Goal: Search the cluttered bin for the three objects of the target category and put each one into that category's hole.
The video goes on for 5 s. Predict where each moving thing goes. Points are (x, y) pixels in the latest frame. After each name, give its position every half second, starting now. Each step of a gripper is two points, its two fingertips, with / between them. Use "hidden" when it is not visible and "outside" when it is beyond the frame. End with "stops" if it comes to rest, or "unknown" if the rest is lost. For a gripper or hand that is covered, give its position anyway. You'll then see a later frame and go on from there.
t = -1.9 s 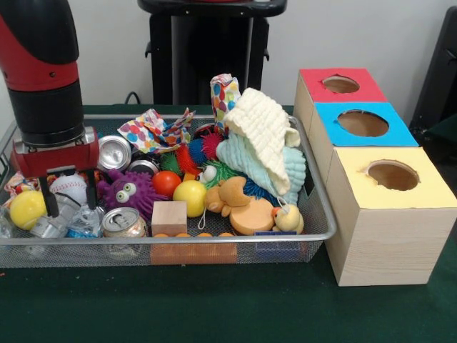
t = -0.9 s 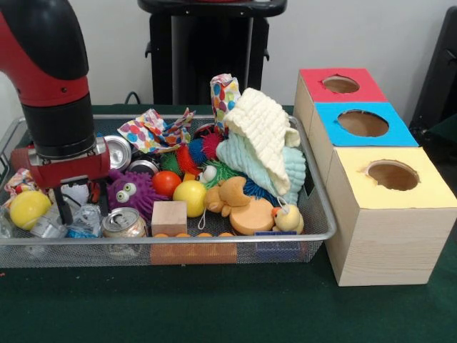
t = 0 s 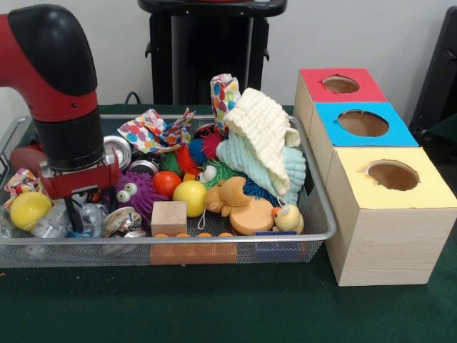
white baseball: (69, 192) (69, 192) (69, 192) (69, 192) (69, 192) (69, 192) (69, 192) (68, 192) (73, 196) (83, 196) (78, 194)
robot gripper: (79, 232)/(115, 224) (88, 233)/(97, 231) (87, 232)/(96, 230) (79, 195)/(90, 194) (72, 169)/(84, 169) (81, 178)/(92, 177) (75, 190)/(86, 189) (63, 198)/(74, 196) (76, 203)/(86, 202) (102, 201)/(111, 202) (96, 197)/(108, 198)

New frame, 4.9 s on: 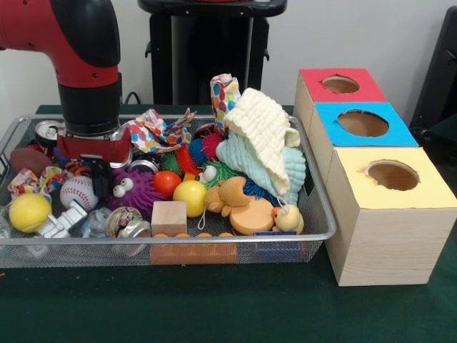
crushed gold can: (129, 231) (129, 231) (129, 231) (129, 231) (129, 231) (129, 231) (129, 231) (127, 231) (115, 231) (104, 230) (92, 232)
crushed clear plastic bottle: (96, 226) (95, 226) (94, 227) (94, 227) (94, 227) (94, 227) (93, 227) (90, 226) (79, 226) (67, 226) (60, 224)
white baseball: (79, 194) (74, 194) (70, 192) (70, 191) (74, 191) (75, 191) (75, 192) (74, 192) (74, 193) (72, 194) hidden
gray toy robot: (58, 227) (60, 228) (59, 228) (58, 227) (57, 227) (57, 227) (57, 227) (55, 227) (45, 228) (34, 228) (26, 227)
crushed silver can: (113, 154) (113, 154) (111, 156) (110, 158) (112, 160) (115, 160) (116, 162) (109, 169) hidden (113, 171) (113, 171)
robot gripper: (98, 197)/(106, 199) (90, 195)/(114, 198) (82, 192)/(113, 196) (84, 189)/(116, 195) (91, 190)/(122, 196) (96, 190)/(126, 197) (101, 192)/(131, 200) (102, 205)/(135, 213) (99, 215)/(133, 224) (93, 225)/(128, 235) (89, 230)/(124, 241)

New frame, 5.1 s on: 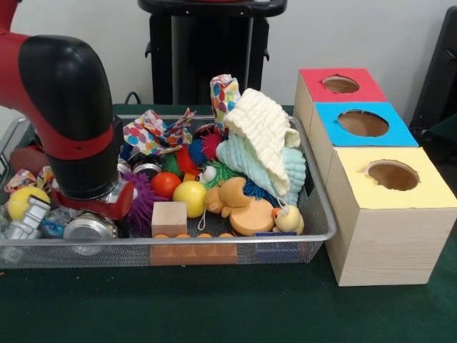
crushed gold can: (90, 233) (76, 235) (72, 235) (73, 236) stops
crushed clear plastic bottle: (59, 223) (55, 221) (57, 219) (70, 219) (79, 219) stops
gray toy robot: (25, 227) (26, 226) (27, 226) (33, 227) (36, 228) stops
robot gripper: (88, 231)/(124, 242) (73, 232)/(109, 242) (79, 232)/(104, 239) (90, 219)/(103, 223) (98, 183)/(108, 184) (109, 171)/(119, 173) (114, 181)/(124, 182) (92, 197)/(102, 198) (58, 203)/(94, 207) (54, 204)/(90, 208) (56, 207)/(92, 211)

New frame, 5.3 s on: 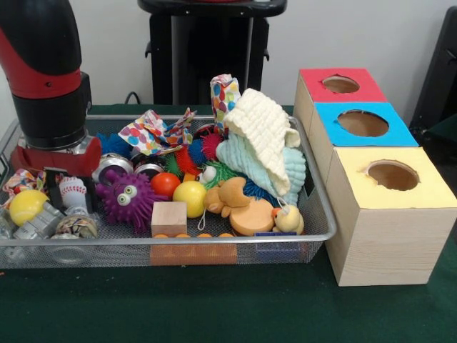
crushed gold can: (74, 237) (73, 238) (73, 238) (72, 238) (73, 238) (75, 238) (76, 237) (76, 237) (83, 232) (110, 233) (114, 233)
crushed clear plastic bottle: (77, 220) (76, 220) (76, 220) (76, 220) (77, 216) (75, 213) (72, 214) (72, 213) (67, 205) (76, 218) (78, 221)
white baseball: (75, 191) (74, 192) (73, 192) (73, 193) (72, 191) hidden hidden hidden hidden (55, 178) (64, 181)
yellow tennis ball: (30, 209) (30, 209) (29, 209) (29, 209) (35, 197) (33, 200) (29, 207) (28, 207) (22, 201) (29, 211) (32, 216)
gray toy robot: (35, 229) (34, 230) (34, 230) (34, 230) (30, 229) (30, 229) (31, 229) (31, 229) (33, 228) (47, 239) (48, 241)
robot gripper: (57, 209)/(93, 213) (57, 210)/(92, 215) (56, 212)/(91, 217) (57, 213)/(92, 218) (63, 220)/(98, 226) (81, 231)/(104, 236) (91, 236)/(105, 239) (92, 235)/(105, 238) (88, 223)/(99, 225) (78, 191)/(89, 194) (80, 173)/(89, 175)

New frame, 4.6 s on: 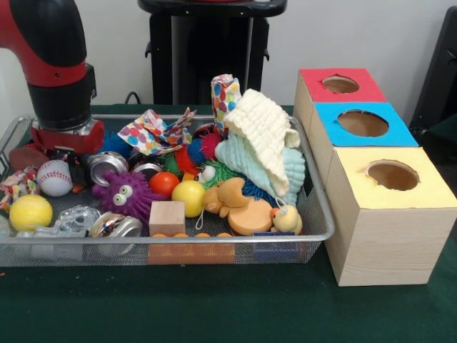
white baseball: (55, 178) (67, 181) stops
crushed silver can: (108, 169) (110, 167) (115, 168) (121, 168) (120, 161) (107, 169) stops
robot gripper: (76, 184)/(86, 187) (81, 170)/(90, 172) (86, 169)/(100, 173) (78, 167)/(108, 174) (79, 154)/(111, 159) (87, 108)/(118, 116) (97, 112)/(128, 120) (101, 123)/(133, 131) (83, 122)/(117, 131) (63, 127)/(99, 136) (45, 149)/(82, 159)

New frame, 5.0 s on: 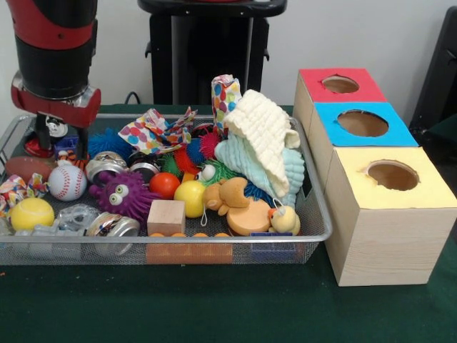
robot gripper: (45, 149)/(82, 159) (54, 168)/(91, 179) (67, 181)/(103, 191) (81, 190)/(116, 200) (81, 203)/(116, 213) (71, 207)/(107, 218) (55, 210)/(93, 221) (48, 211)/(84, 222) (49, 217)/(85, 227) (65, 213)/(100, 223) (72, 210)/(106, 220)

